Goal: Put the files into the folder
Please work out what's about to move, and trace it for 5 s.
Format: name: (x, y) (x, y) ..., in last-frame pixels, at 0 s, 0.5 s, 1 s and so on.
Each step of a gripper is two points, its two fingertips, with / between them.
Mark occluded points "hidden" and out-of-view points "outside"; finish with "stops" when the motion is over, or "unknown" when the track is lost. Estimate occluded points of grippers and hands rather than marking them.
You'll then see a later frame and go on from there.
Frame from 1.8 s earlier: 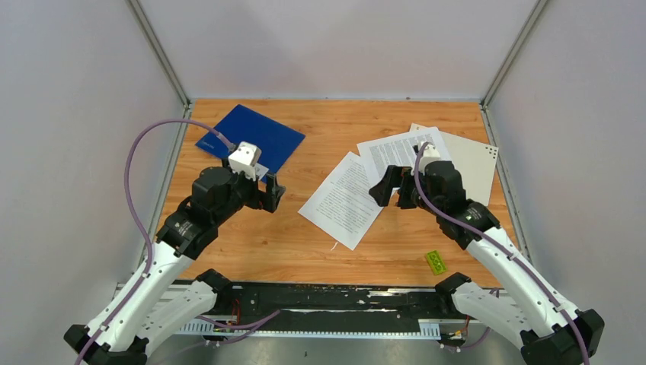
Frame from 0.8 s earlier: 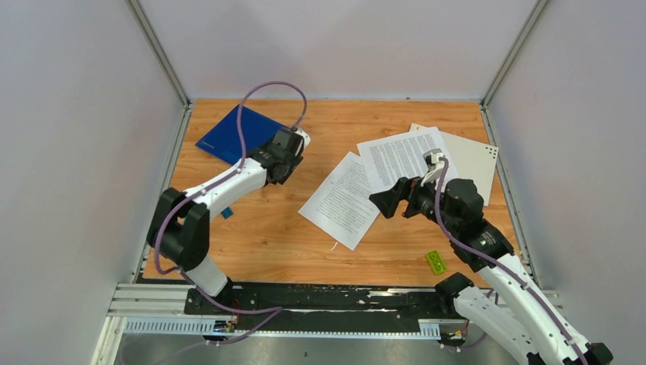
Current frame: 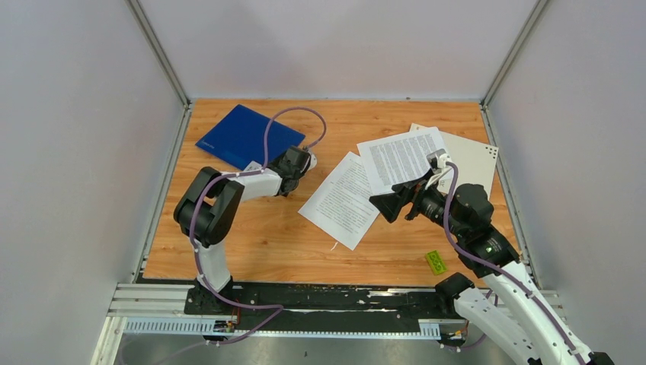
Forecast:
blue folder: (250, 141) (249, 140) (248, 137) (249, 135) (266, 124) (289, 142) (295, 155) (300, 161) (306, 164) (310, 174) (315, 186)
robot's left gripper: (266, 168)/(274, 179) (264, 167)/(270, 175) (261, 169)/(263, 172) (259, 163)/(259, 163) (257, 146)/(257, 146) (265, 162)/(265, 162) (263, 171)/(263, 171) (266, 176)/(266, 176) (266, 179)/(270, 179) (265, 168)/(286, 168) (233, 171)/(256, 167)
robot's right gripper: (371, 197)/(392, 186) (372, 198)/(393, 186) (378, 198)/(400, 185) (377, 196)/(399, 187) (371, 193)/(391, 190) (357, 183)/(376, 188) (340, 159)/(358, 172) (330, 169)/(341, 179) (333, 167)/(333, 168) (350, 172)/(351, 172) (366, 190)/(367, 190)

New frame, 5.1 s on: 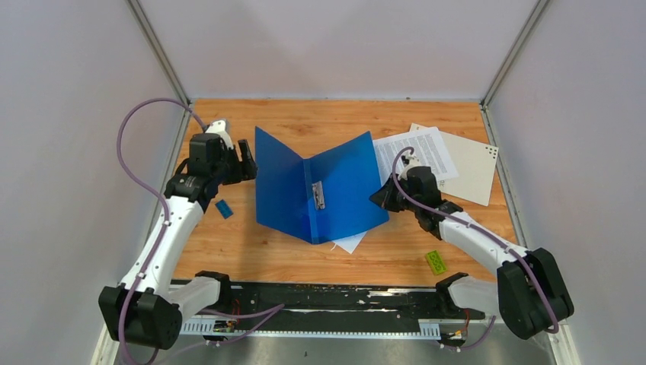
blue folder: (318, 190) (325, 190) (321, 192) (304, 198) (305, 205) stops
robot's left gripper: (234, 171)/(257, 167) (259, 159)/(278, 155) (269, 164)/(271, 164) (261, 164)/(261, 164) (263, 170)/(263, 170) (262, 171)/(262, 171) (258, 176)/(263, 176) (261, 179)/(261, 179) (261, 179)/(261, 179) (258, 180)/(258, 180) (253, 184)/(253, 184)
robot's right gripper: (370, 198)/(371, 198) (372, 197)/(373, 197) (372, 202)/(374, 202) (369, 189)/(382, 191) (329, 202)/(336, 202) (303, 217)/(308, 216) (302, 220)/(306, 219) (297, 223)/(301, 223) (298, 224)/(301, 224) (302, 223)/(304, 223) (308, 222)/(310, 221)

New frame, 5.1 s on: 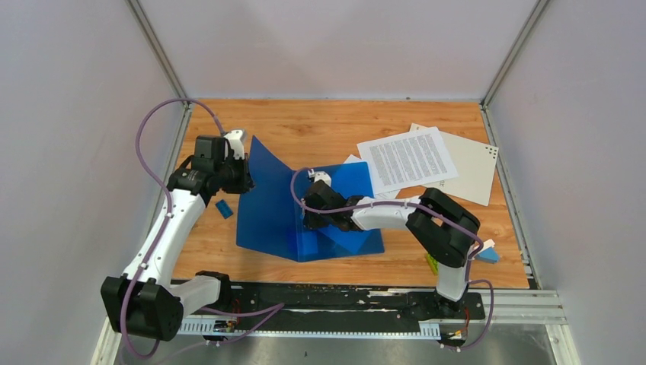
robot's right gripper: (309, 222)/(311, 221) (316, 220)/(318, 219) (316, 203)/(321, 202) (318, 218)/(324, 217) (298, 206)/(303, 206) (305, 177)/(319, 177) (367, 161)/(390, 174) (396, 178)/(412, 197) (402, 171)/(412, 191) (403, 169)/(410, 186) (406, 177)/(407, 180)

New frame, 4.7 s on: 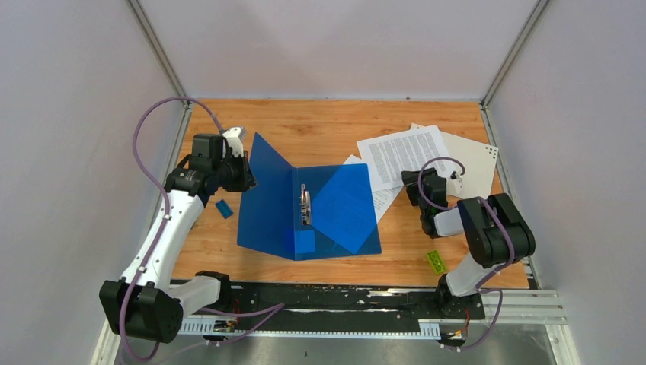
printed white sheet: (406, 158) (404, 153) (401, 152) (384, 160) (364, 191) (364, 197) (364, 202) (358, 206) (349, 211) (344, 214) (344, 215)
robot's right gripper: (405, 172)/(409, 184) (407, 175)/(407, 176) (409, 162)/(409, 163) (391, 159)/(391, 160) (386, 201)/(386, 201) (386, 204)/(389, 204) (396, 189)/(416, 200) (387, 177)/(404, 188) (374, 176)/(385, 184) (370, 177)/(376, 180) (370, 181)/(373, 183)

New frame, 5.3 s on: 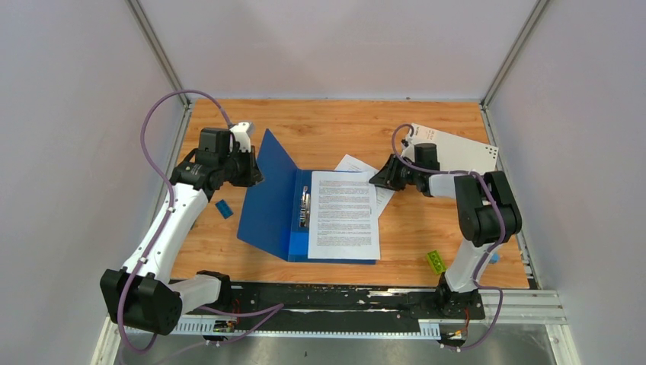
robot's right gripper: (370, 180)/(374, 182) (369, 179)/(372, 180) (372, 183)/(372, 183) (374, 185)/(374, 185) (377, 187)/(378, 187) (373, 184)/(373, 184) (364, 181)/(365, 181) (361, 182)/(369, 182) (367, 188)/(368, 188) (361, 188)/(362, 187) (356, 184)/(356, 184)

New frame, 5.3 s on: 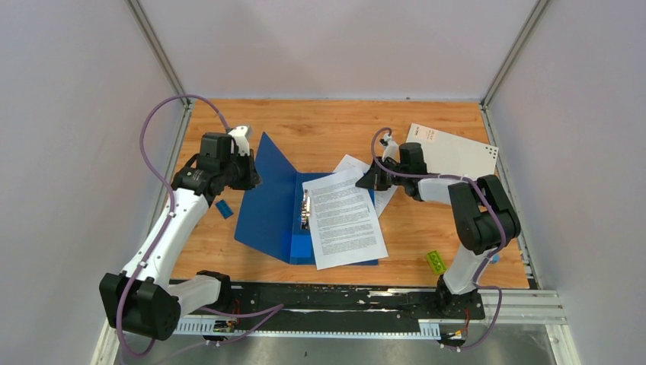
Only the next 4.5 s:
robot's right gripper: (357, 183)/(358, 183) (360, 184)/(361, 184) (360, 182)/(361, 182) (360, 183)/(361, 183) (358, 181)/(373, 185) (327, 172)/(341, 171) (301, 180)/(312, 176) (297, 187)/(307, 183) (293, 193)/(301, 189) (297, 194)/(304, 191)

